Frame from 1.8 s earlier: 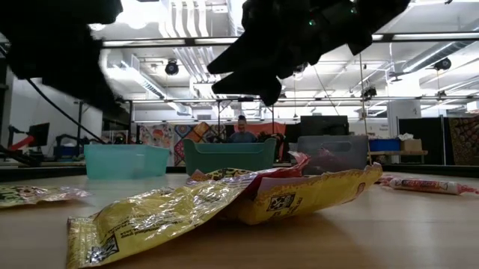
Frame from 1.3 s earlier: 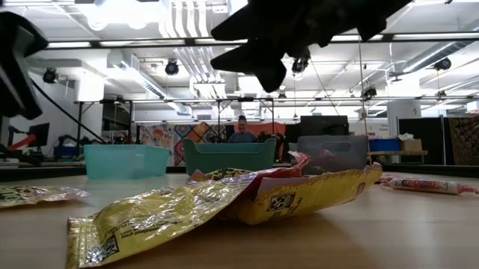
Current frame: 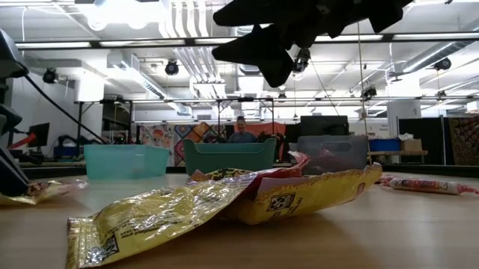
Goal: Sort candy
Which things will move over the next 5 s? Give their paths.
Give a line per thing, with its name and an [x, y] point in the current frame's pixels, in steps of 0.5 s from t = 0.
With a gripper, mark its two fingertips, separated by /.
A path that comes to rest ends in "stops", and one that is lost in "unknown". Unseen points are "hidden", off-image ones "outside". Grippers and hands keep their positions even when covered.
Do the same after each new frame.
small yellow candy packet: [36, 192] [73, 119] [98, 75] [126, 80] [181, 102] [220, 133] [242, 146] hidden hidden hidden hidden
robot's left gripper: [15, 193]/[14, 193] [76, 113]/[76, 113] [98, 63]/[98, 63] [99, 63]/[99, 62] [94, 40]/[92, 32] [97, 22]/[96, 14] [95, 30]/[94, 22] outside outside outside [130, 123]/[131, 123]
robot's right gripper: [216, 25]/[214, 54] [163, 68]/[174, 90] [113, 64]/[132, 89] [126, 77]/[126, 77] [216, 90]/[216, 90] [229, 125]/[229, 126] [227, 126]/[235, 129] [224, 77]/[231, 85] [237, 30]/[239, 46] [287, 14]/[281, 33] [280, 21]/[277, 33]

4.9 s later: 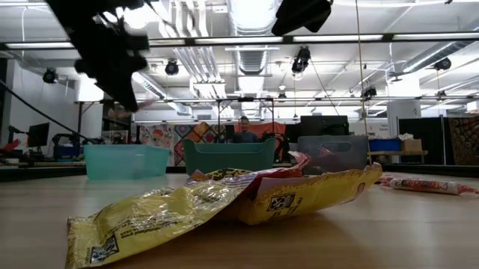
robot's left gripper: [132, 110]/[132, 110] [116, 148]/[123, 149] [153, 93]/[157, 87] [176, 49]/[176, 41] [179, 58]/[180, 51] [183, 67]/[185, 60] [190, 75]/[193, 69] [189, 74]/[193, 66] [194, 86]/[194, 85] [187, 136]/[187, 136] [196, 172]/[196, 172]
robot's right gripper: [281, 20]/[277, 33] [295, 35]/[291, 46] [383, 83]/[385, 87] [383, 138]/[391, 134] [368, 180]/[380, 175] [372, 185]/[375, 184] [359, 163]/[359, 163] [356, 145]/[356, 145] [306, 180]/[306, 180] [279, 145]/[279, 145] [270, 147]/[277, 154]

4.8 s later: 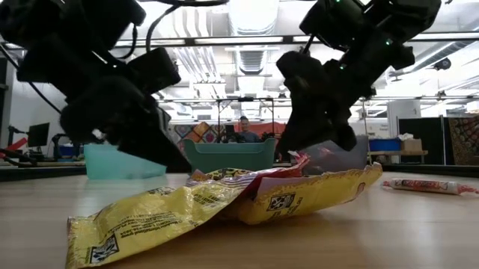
red candy packet: hidden hidden hidden [204, 175] [207, 164] [250, 141] [291, 145] hidden hidden hidden hidden
robot's left gripper: [188, 170]/[188, 170] [197, 188]/[197, 188] [200, 190]/[200, 190] [202, 188]/[202, 188] [194, 174]/[194, 174] [173, 108]/[173, 108] [177, 97]/[177, 97] [184, 103]/[184, 102] [200, 118]/[193, 111] [206, 128]/[198, 121] [196, 65]/[185, 51]
robot's right gripper: [279, 152]/[281, 153] [261, 168]/[276, 179] [224, 174]/[241, 187] [198, 179]/[214, 192] [203, 167]/[204, 167] [258, 122]/[258, 123] [321, 123]/[322, 123] [304, 119]/[312, 121] [309, 77]/[315, 86] [396, 161]/[403, 162] [408, 196]/[409, 195]

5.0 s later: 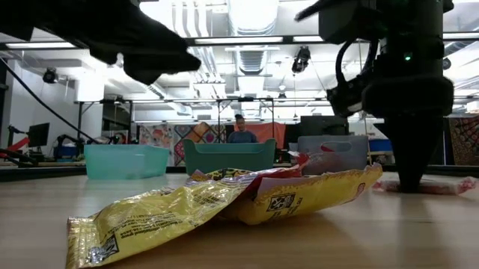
Smarties candy roll: [424, 186] [284, 109] [210, 3] [203, 14] [175, 50] [133, 107] hidden hidden hidden hidden hidden
robot's left gripper: [196, 65]/[185, 51] [201, 45]/[189, 26] [210, 14]/outside outside [189, 65]/[189, 64] [128, 129]/[129, 129] [123, 132]/[130, 133] [147, 66]/[148, 58] [122, 19]/[115, 2] [123, 23]/[116, 7] [125, 26]/[118, 12]
robot's right gripper: [408, 196]/[409, 195] [268, 102]/[268, 103] outside outside [211, 7]/[216, 23] [238, 36]/[247, 52] [242, 36]/[250, 55] [356, 70]/[363, 104] outside outside outside

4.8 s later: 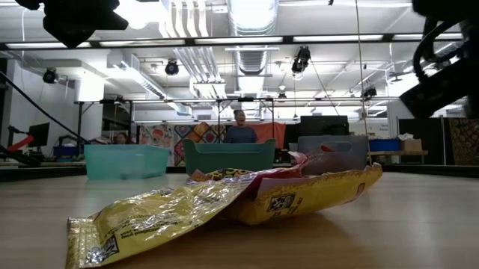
Smarties candy roll: hidden [329, 107] [277, 52] [240, 11] [247, 17] [239, 34] [193, 74] [135, 133] hidden hidden hidden
robot's left gripper: [124, 22]/[116, 6] [140, 18]/[133, 3] [196, 1]/outside [236, 16]/outside [238, 5]/[238, 4] [238, 32]/[239, 32] [191, 79]/[191, 79] [135, 131]/[136, 131] [135, 130]/[142, 133] [160, 66]/[161, 58] [156, 37]/[153, 25]
robot's right gripper: outside [379, 126]/[379, 126] outside outside outside [211, 19]/[211, 21] [219, 55]/[221, 65] [219, 57]/[223, 69] [240, 48]/[246, 62] [350, 24]/[363, 45] outside

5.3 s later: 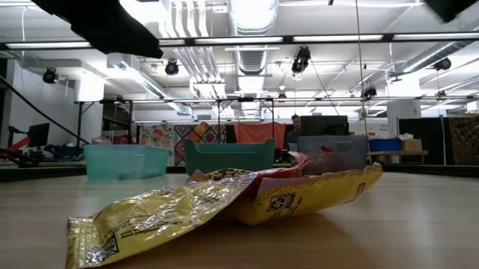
robot's left gripper: [160, 53]/[156, 44] [169, 49]/[167, 39] [171, 46]/[168, 35] [172, 43]/[170, 32] [175, 49]/[173, 39] [181, 51]/[179, 41] [184, 44]/[182, 32] [185, 35]/[183, 18] [181, 53]/[175, 35] [192, 61]/[188, 42] [194, 56]/[190, 37]
robot's right gripper: outside outside outside outside [391, 96]/[391, 96] [333, 53]/[333, 53] [336, 0]/[336, 0] [309, 3]/[309, 3] [426, 97]/[426, 97] outside outside

